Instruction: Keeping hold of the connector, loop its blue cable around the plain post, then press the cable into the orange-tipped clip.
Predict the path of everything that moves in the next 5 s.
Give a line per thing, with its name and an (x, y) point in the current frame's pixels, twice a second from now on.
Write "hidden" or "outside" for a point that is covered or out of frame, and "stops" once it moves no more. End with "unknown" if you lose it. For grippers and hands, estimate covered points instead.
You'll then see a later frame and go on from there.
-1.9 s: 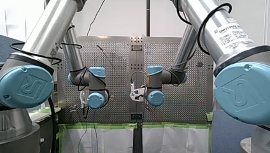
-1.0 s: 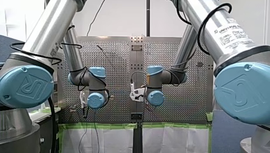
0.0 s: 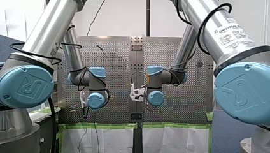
blue cable with connector: (100, 106) (100, 106) (100, 106) (100, 106) (100, 106) (100, 106) (99, 106) (94, 105) (92, 107) (93, 101) (93, 92)
robot's left gripper: (106, 93) (106, 93) (106, 93) (106, 93) (106, 93) (106, 93) (106, 93) (103, 88) (101, 90) (103, 77) (99, 60)
robot's right gripper: (145, 90) (145, 90) (145, 90) (145, 90) (145, 90) (145, 90) (145, 90) (142, 97) (140, 92) (137, 75) (135, 52)

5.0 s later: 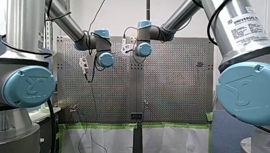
blue cable with connector: (93, 92) (90, 89) (87, 86) (84, 84) (82, 83) (81, 84) (82, 86) (88, 86) (92, 87) (96, 89) (97, 90)
robot's left gripper: (99, 60) (94, 43) (92, 32) (90, 33) (86, 34) (84, 45) (87, 50) (90, 59) stops
robot's right gripper: (135, 52) (136, 35) (139, 33) (137, 39) (135, 39) (135, 41) (133, 52) (133, 60) (134, 76) (133, 84) (133, 97)

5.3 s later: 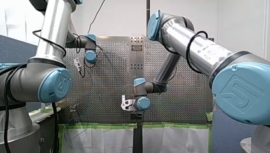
blue cable with connector: (94, 90) (94, 91) (97, 91) (99, 91) (101, 91) (102, 89) (102, 87) (103, 86) (104, 84) stops
robot's right gripper: (133, 105) (137, 119) (143, 132) (151, 146) (154, 147) (154, 136) (157, 128) (160, 122) (163, 113) (164, 97) (165, 104)

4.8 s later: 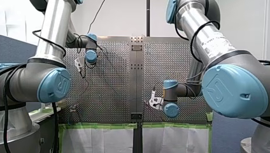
robot's left gripper: (92, 62) (92, 62) (88, 65) (84, 65) (81, 65) (86, 68) (83, 64) (83, 63) (79, 57) (82, 45) (90, 39)
robot's right gripper: (164, 100) (165, 109) stops

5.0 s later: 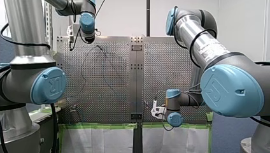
robot's left gripper: (90, 39) (97, 40) (97, 44) (94, 44) (93, 43) (100, 47) (102, 49) (107, 46) (113, 50) (112, 54) (111, 59)

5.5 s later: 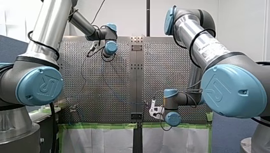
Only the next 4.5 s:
robot's left gripper: (108, 54) (107, 56) (106, 62) (103, 64) (104, 65) (103, 69) (102, 71) (103, 80) (107, 88) (109, 88)

